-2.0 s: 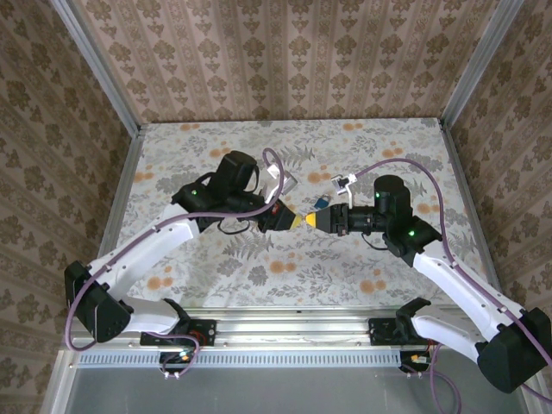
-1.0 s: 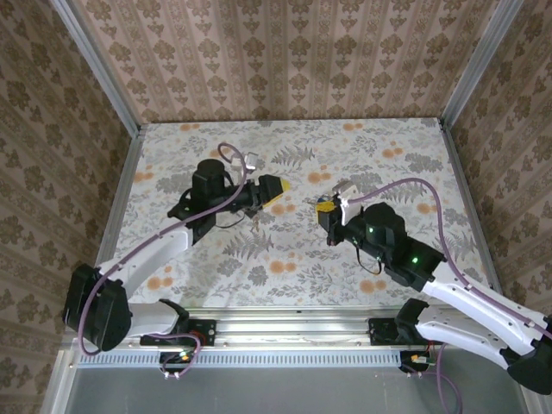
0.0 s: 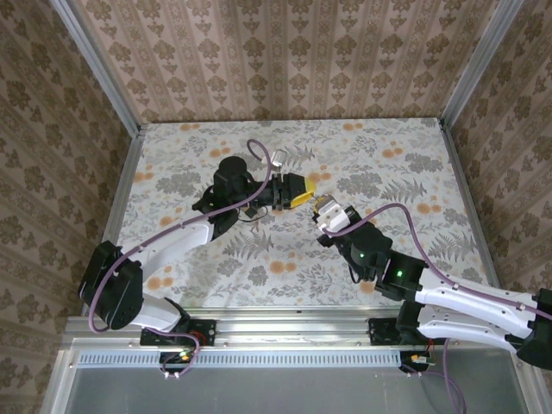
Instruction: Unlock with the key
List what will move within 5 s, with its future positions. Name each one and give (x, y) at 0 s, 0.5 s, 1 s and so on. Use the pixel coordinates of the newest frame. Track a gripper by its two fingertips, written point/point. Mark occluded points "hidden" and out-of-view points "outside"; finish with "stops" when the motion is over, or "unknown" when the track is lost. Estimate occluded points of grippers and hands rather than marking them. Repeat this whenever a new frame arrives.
silver keys on a ring: (317, 198) (318, 197) (314, 198) (303, 200) (300, 199) (305, 200) (304, 198) (306, 198) (316, 200) (352, 208) (361, 224)
robot's left gripper: (313, 194)/(315, 189) (314, 194)/(315, 191) (314, 191)/(314, 191) (296, 184)/(296, 184) (303, 196)/(303, 196) (305, 189)/(305, 189) (303, 185)/(303, 185) (302, 183)/(302, 183) (288, 183)/(297, 182) (287, 195)/(305, 192) (303, 193)/(324, 193)
robot's right gripper: (318, 202)/(319, 201) (315, 202)/(316, 201) (314, 204)/(318, 201) (326, 206)/(338, 200) (310, 199)/(318, 198) (309, 194)/(311, 195) (306, 198)/(307, 199) (305, 198)/(305, 198) (321, 197)/(321, 197) (354, 210)/(354, 211) (364, 227)/(365, 227)

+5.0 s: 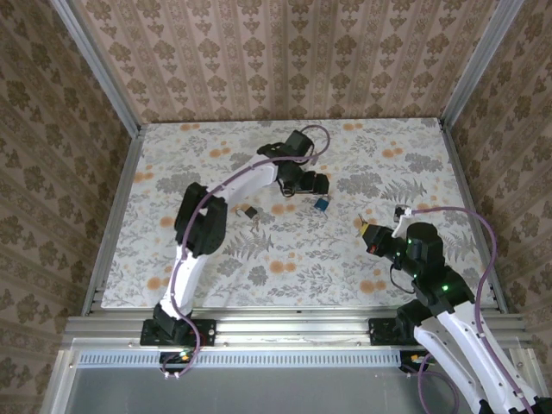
silver keys on a ring: (361, 224) (365, 229) (366, 230) (366, 232) (364, 233) (362, 231) (361, 231) (357, 231) (345, 234) (329, 237) (315, 236)
blue padlock: (323, 203) (323, 203) (322, 203) (320, 204) (301, 217) (295, 223) (291, 224) (283, 225) (280, 221) (283, 215) (285, 212)
robot's left gripper: (303, 193)/(323, 193) (308, 196)/(327, 201) (314, 199)/(331, 205) (317, 201)/(326, 204) (295, 215)/(303, 218) (289, 220)/(301, 224) (289, 222)/(300, 226) (289, 223)/(298, 225) (273, 219)/(282, 216) (281, 214)/(289, 210) (282, 209)/(290, 205)
robot's right gripper: (364, 227)/(365, 227) (367, 234)/(368, 234) (368, 234)/(369, 234) (368, 235)/(369, 236) (366, 238)/(367, 238) (364, 235)/(365, 235) (364, 236)/(364, 237) (362, 236)/(363, 237) (349, 236)/(349, 236) (330, 238)/(330, 238) (315, 237)/(316, 237)

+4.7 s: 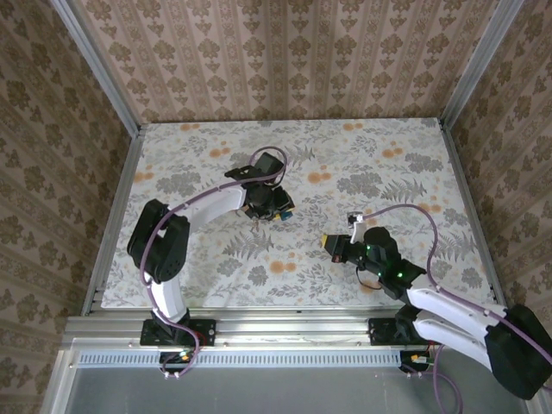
silver keys on a ring: (323, 237) (311, 235) (300, 233) (294, 231) (293, 228) (293, 224) stops
robot's right gripper: (323, 238)/(324, 238) (311, 237)/(312, 237) (300, 233)/(300, 233) (294, 231)/(295, 231) (294, 229)/(295, 229) (295, 225)/(295, 225) (295, 225)/(296, 225) stops

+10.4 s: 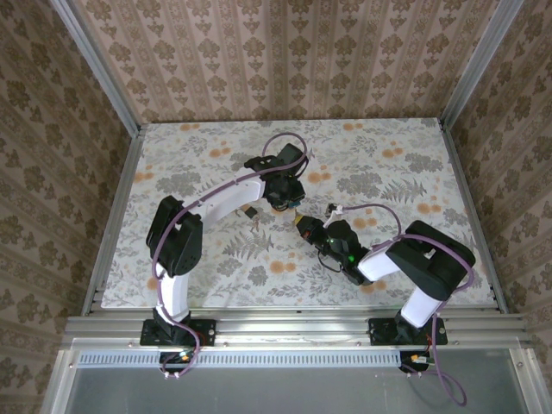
blue padlock: (293, 202) (293, 202) (293, 202) (294, 201) (294, 199) (292, 198) (292, 199) (288, 201) (283, 204) stops
robot's left gripper: (289, 203)/(297, 200) (289, 204)/(297, 200) (289, 205)/(297, 201) (289, 203)/(297, 199) (290, 201)/(298, 198) (287, 198)/(296, 195) (287, 200)/(295, 197) (285, 205)/(293, 202) (280, 206)/(288, 203) stops

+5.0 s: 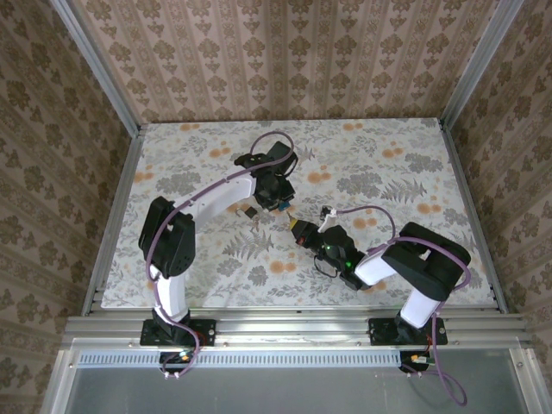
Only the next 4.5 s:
silver keys on a ring: (291, 220) (291, 220) (291, 218) (291, 215) (291, 212) (291, 212) (291, 212) (294, 212) (298, 212) (303, 212)
blue padlock: (282, 204) (283, 203) (285, 203) (286, 202) (288, 202) (287, 203) (285, 204) (289, 204) (295, 204) (300, 204)
robot's left gripper: (278, 205)/(285, 201) (278, 204)/(286, 200) (279, 205)/(287, 200) (281, 205)/(289, 201) (283, 204)/(291, 200) (286, 200)/(294, 196) (281, 205)/(290, 201) (284, 205)/(292, 201) (292, 203)/(300, 199) (296, 203)/(304, 199)
robot's right gripper: (293, 222)/(293, 222) (293, 222)/(294, 222) (293, 221)/(293, 221) (294, 219)/(294, 219) (293, 215)/(294, 215) (294, 208)/(295, 208) (295, 210)/(299, 212) (301, 218)/(306, 219) (300, 216)/(305, 217) (303, 212)/(305, 213)

